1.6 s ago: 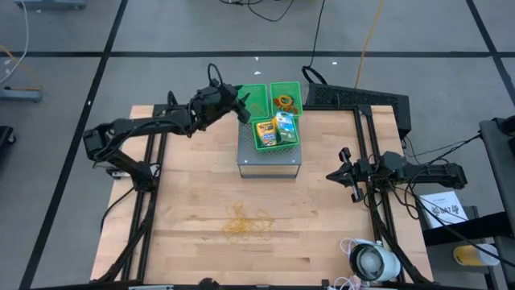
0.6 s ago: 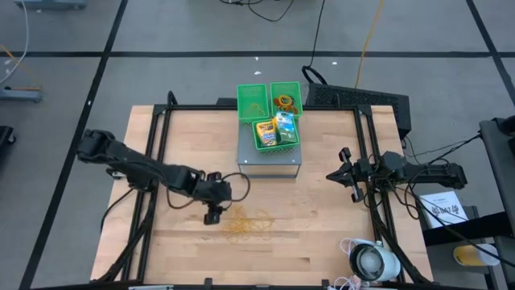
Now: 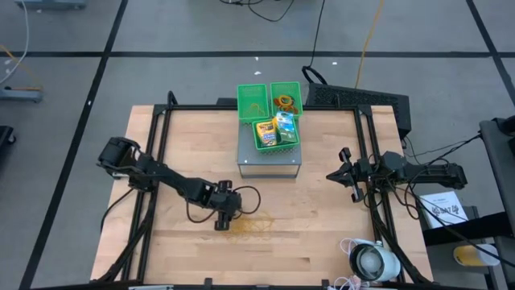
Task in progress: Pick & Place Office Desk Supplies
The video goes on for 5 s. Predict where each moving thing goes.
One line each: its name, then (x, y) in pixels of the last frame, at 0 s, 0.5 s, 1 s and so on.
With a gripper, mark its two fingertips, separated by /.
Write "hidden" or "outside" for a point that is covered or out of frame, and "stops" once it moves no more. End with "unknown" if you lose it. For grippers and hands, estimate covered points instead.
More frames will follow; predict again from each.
yellow rubber band: (237, 210) (237, 211) (237, 211) (238, 195) (238, 147) (239, 99) (251, 86) (255, 91) (256, 97) stops
robot's left gripper: (236, 203)/(235, 215) (236, 207)/(235, 212) (237, 206)/(237, 207) (237, 190)/(237, 191) (238, 151)/(238, 151) (226, 87)/(226, 87) (247, 90)/(247, 91) (250, 95)/(250, 95) (245, 90)/(250, 95) (249, 105)/(253, 116) (238, 133)/(236, 145)

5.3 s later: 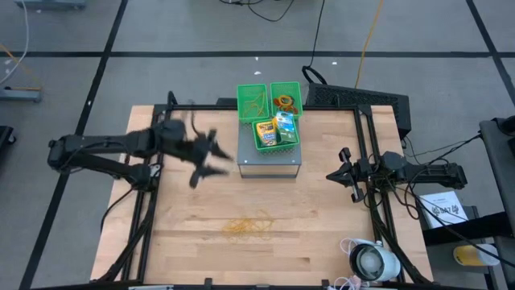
yellow rubber band: (237, 225) (237, 225) (237, 225) (237, 225) (237, 221) (237, 215) (235, 212) (239, 205) (243, 201) (244, 149) (249, 82)
yellow rubber band: (244, 225) (244, 225) (244, 225) (244, 225) (243, 222) (242, 216) (242, 214) (244, 211) stops
robot's left gripper: (234, 161)/(230, 173) (229, 211)/(226, 222) (228, 214)/(227, 224) (232, 213)/(231, 224) (233, 201)/(233, 211) (232, 204)/(232, 205) (232, 201)/(232, 202) (236, 197)/(236, 197) (245, 197)/(245, 197) (244, 142)/(244, 143) (244, 73)/(244, 73)

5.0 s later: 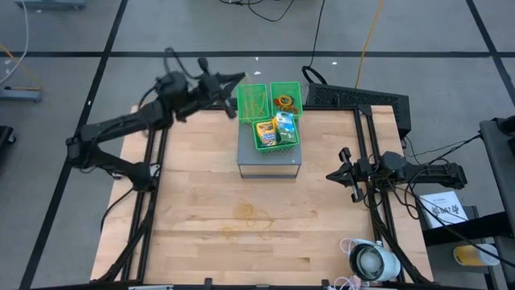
yellow rubber band: (249, 82) (259, 85) (257, 94) (255, 100) stops
robot's left gripper: (244, 73)/(244, 73) (256, 78)/(256, 78) (251, 84)/(251, 84) (244, 89)/(250, 97) (234, 158)/(234, 170) (235, 189)/(235, 201) (239, 195)/(238, 207) (245, 198)/(243, 210) (245, 201)/(243, 210) (244, 208)/(244, 208) (247, 203)/(246, 204)

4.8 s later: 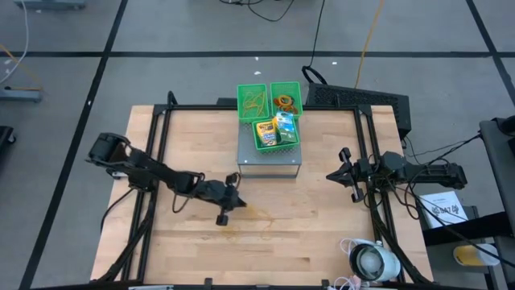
yellow rubber band: (249, 209) (244, 211) (241, 212) (241, 212) (241, 212) (241, 212) (241, 212) (240, 211) (243, 207) (248, 182) (249, 129)
robot's left gripper: (247, 206)/(247, 206) (239, 209)/(239, 210) (234, 211)/(233, 211) (236, 211)/(236, 211) (236, 211)/(235, 216) (233, 212)/(232, 218) (232, 205)/(232, 211) (231, 204)/(231, 207) (241, 202)/(241, 203) (247, 177)/(247, 178) (248, 119)/(248, 120)

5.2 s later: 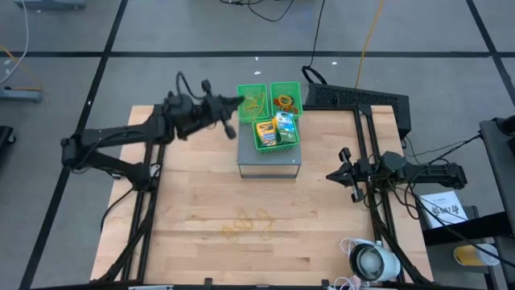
yellow rubber band: (249, 103) (256, 93) (253, 97) (253, 101) (253, 104) stops
robot's left gripper: (244, 97)/(244, 97) (252, 87)/(252, 87) (249, 90)/(250, 90) (248, 91)/(251, 95) (250, 92)/(256, 98) (251, 104)/(254, 111) (237, 178)/(234, 189) (246, 206)/(243, 217) (240, 216)/(238, 226) (243, 216)/(242, 226) (242, 221)/(242, 222)

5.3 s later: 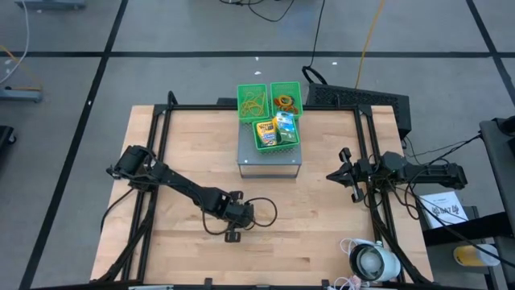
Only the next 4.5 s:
yellow rubber band: hidden hidden hidden (235, 228) (236, 227) (234, 223) (239, 213) (250, 184) (252, 142) (249, 99)
robot's left gripper: (244, 219)/(244, 221) (240, 216)/(240, 227) (229, 216)/(230, 227) (231, 220)/(232, 231) (229, 225)/(229, 226) (227, 227)/(227, 227) (235, 212)/(235, 212) (250, 187)/(250, 187) (250, 133)/(250, 133) (242, 88)/(242, 88)

